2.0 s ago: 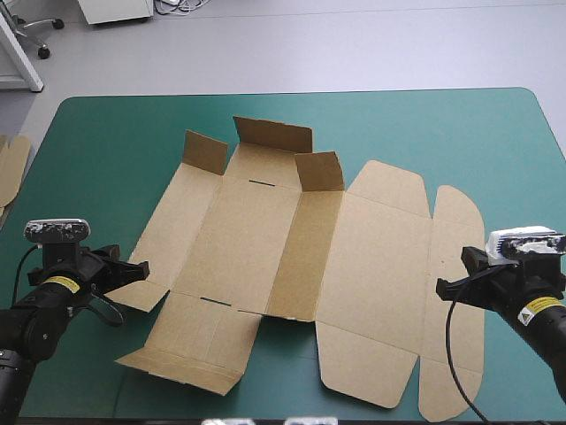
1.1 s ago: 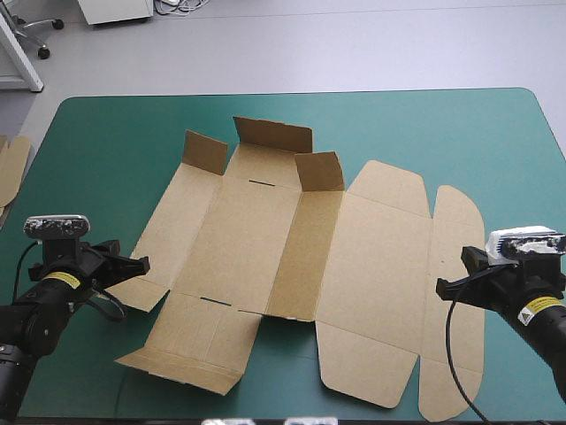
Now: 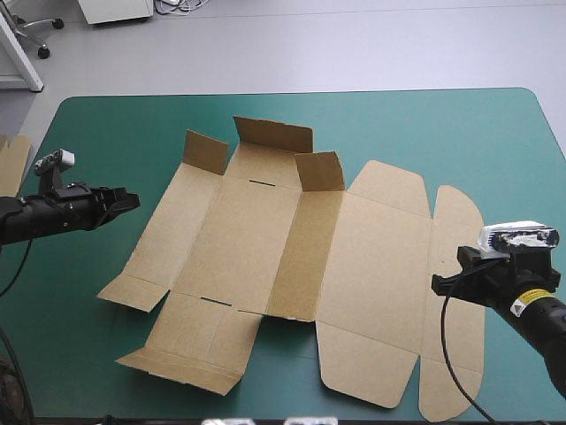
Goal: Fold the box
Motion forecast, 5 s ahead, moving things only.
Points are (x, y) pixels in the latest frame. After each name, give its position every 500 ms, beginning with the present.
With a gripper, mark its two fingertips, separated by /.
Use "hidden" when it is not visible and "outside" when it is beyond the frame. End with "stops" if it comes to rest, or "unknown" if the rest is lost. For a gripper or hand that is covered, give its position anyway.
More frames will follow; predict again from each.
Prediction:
brown cardboard box: (302, 267) (302, 267) (302, 267) (302, 267) (302, 267) (302, 267) (305, 268) (315, 269) (321, 270) (320, 270) (314, 265)
left gripper: (135, 197)/(139, 203) (150, 214)/(147, 220) (153, 226)/(145, 232) (150, 224)/(139, 235) (146, 219)/(135, 234) (155, 225)/(144, 239) (164, 236)/(154, 247) (179, 245)/(171, 251) (194, 252)/(189, 255) (195, 252)/(191, 256) (196, 239)/(192, 244)

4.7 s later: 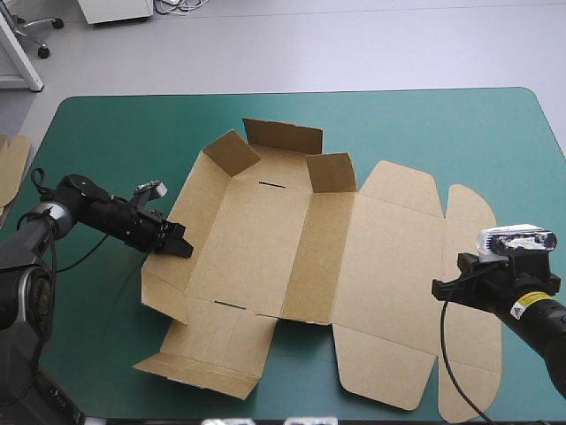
brown cardboard box: (318, 269) (310, 262) (301, 255) (294, 255) (289, 267) (283, 279) (284, 287) (294, 290) (293, 295) (286, 301) (279, 306)
left gripper: (192, 251)/(188, 256) (199, 229)/(194, 234) (206, 207)/(201, 212) (212, 193)/(207, 196) (216, 190)/(212, 190) (221, 188)/(218, 184) (229, 197)/(226, 192) (244, 198)/(242, 192) (246, 204)/(244, 197) (241, 215)/(239, 208) (236, 222)/(236, 216)
right gripper: (458, 260)/(462, 255) (455, 260)/(459, 255) (452, 260)/(456, 254) (450, 257)/(453, 252) (448, 252)/(452, 247) (447, 247)/(451, 242) (447, 244)/(451, 239) (447, 243)/(451, 238) (446, 243)/(450, 238) (442, 242)/(446, 237) (431, 215)/(435, 209)

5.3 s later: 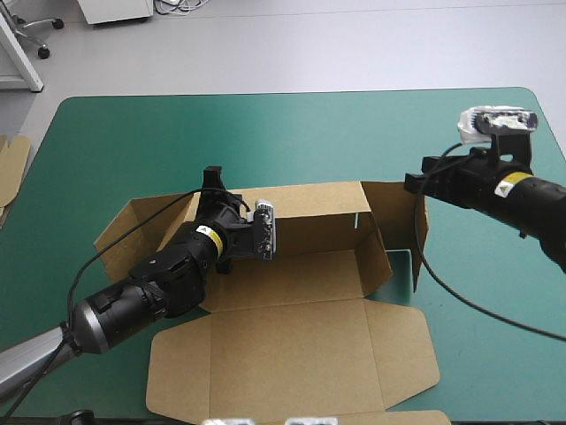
right gripper: (422, 166)/(425, 159) (392, 166)/(395, 159) (412, 152)/(414, 146) (407, 165)/(409, 159) (406, 172)/(408, 166) (407, 166)/(409, 160) (408, 160)/(411, 154) (404, 161)/(406, 155) (402, 178)/(403, 172) (400, 202)/(401, 196) (394, 223)/(394, 217)

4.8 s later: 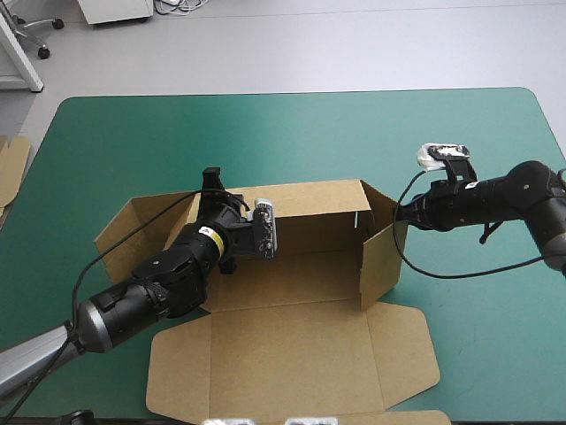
right gripper: (395, 216)/(396, 210) (391, 233)/(391, 227) (384, 248)/(383, 242) (367, 257)/(366, 252) (358, 258)/(357, 253) (351, 259)/(350, 254) (345, 261)/(344, 256) (349, 249)/(360, 240) (341, 245)/(363, 233) (341, 236)/(363, 226) (348, 231)/(361, 224)

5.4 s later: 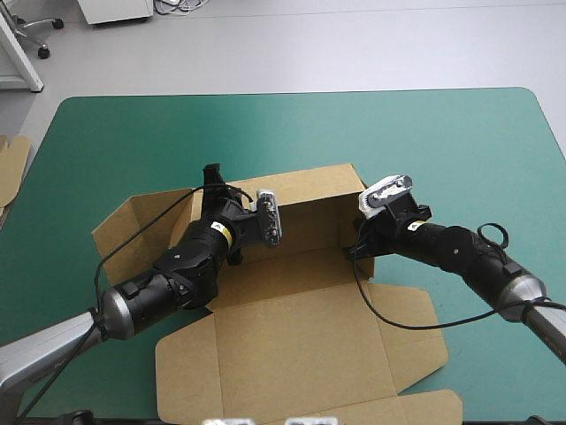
brown cardboard box: (279, 300) (280, 300) (280, 300) (280, 300) (281, 300) (283, 297) (291, 292) (304, 291) (313, 296) (320, 297) (323, 291)
left gripper: (242, 215)/(241, 209) (251, 235)/(244, 205) (264, 252)/(253, 199) (260, 225)/(244, 175) (203, 184)/(170, 151) (160, 172)/(136, 155) (138, 167)/(119, 159) (128, 161)/(115, 171) stops
right gripper: (354, 227)/(359, 222) (353, 225)/(359, 221) (353, 224)/(358, 219) (352, 223)/(357, 219) (354, 222)/(360, 217) (364, 216)/(369, 211) (380, 211)/(386, 207) (388, 211)/(394, 207) (374, 209)/(380, 205) (363, 202)/(369, 199) (359, 194)/(373, 188)

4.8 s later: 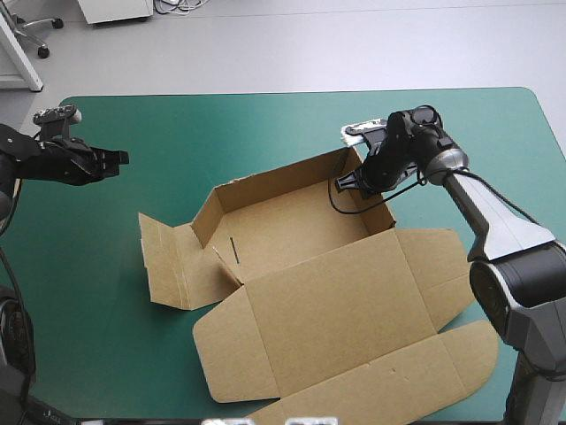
brown cardboard box: (323, 293) (323, 289) (323, 289) (323, 288) (322, 287) (322, 286) (325, 262) (336, 187) (305, 199) (307, 207) (325, 216)
left gripper: (128, 158)/(117, 172) (128, 157)/(118, 170) (128, 157)/(118, 170) (128, 158)/(118, 170) (129, 158)/(118, 171) (129, 158)/(119, 171) (129, 159)/(119, 172) (131, 159)/(121, 171) (155, 150)/(148, 160) (181, 144)/(176, 152) (203, 142)/(201, 149)
right gripper: (362, 196)/(368, 192) (356, 193)/(378, 183) (356, 177)/(379, 168) (358, 180)/(379, 171) (362, 193)/(378, 187) (365, 207)/(377, 202) (379, 188)/(385, 185) (428, 141)/(433, 139) (412, 133)/(417, 132) (405, 144)/(411, 142) (403, 151)/(409, 149)

